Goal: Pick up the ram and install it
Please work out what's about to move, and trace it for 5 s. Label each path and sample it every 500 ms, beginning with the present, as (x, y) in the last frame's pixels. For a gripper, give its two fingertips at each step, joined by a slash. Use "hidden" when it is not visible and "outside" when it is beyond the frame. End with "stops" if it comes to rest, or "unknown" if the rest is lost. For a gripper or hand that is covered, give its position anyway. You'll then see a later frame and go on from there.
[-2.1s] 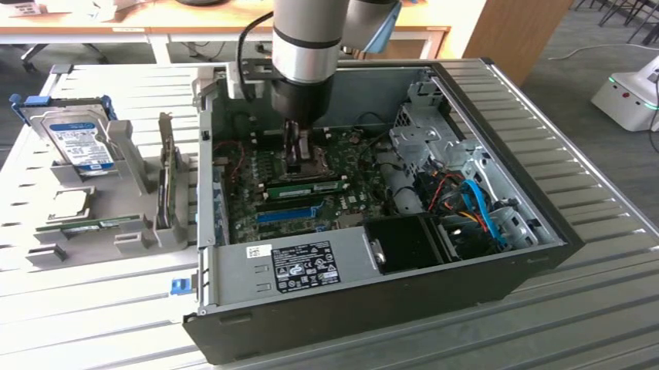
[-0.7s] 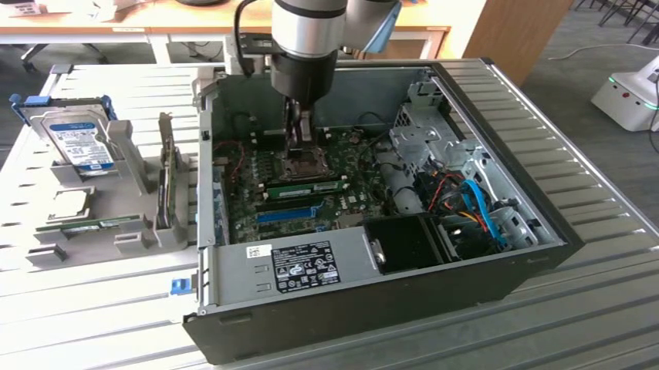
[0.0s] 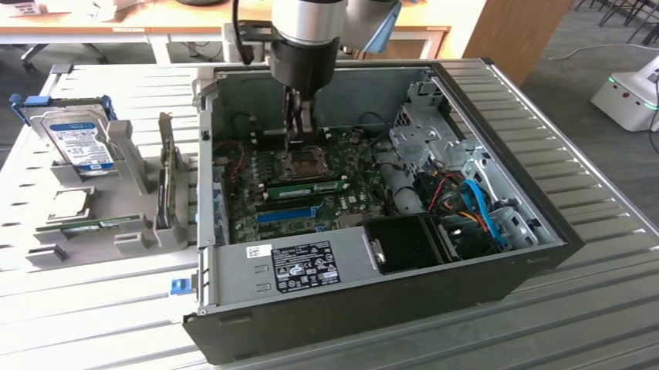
black robot gripper: (295, 147)/(295, 144) (295, 144)/(295, 141) (295, 140)/(295, 137) (295, 137)/(295, 134) (295, 134)/(295, 131) (296, 131)/(296, 128) (300, 131)/(300, 128) (304, 130)/(304, 127) (307, 129)/(307, 126) (311, 129)/(310, 126) (314, 129)/(313, 126)

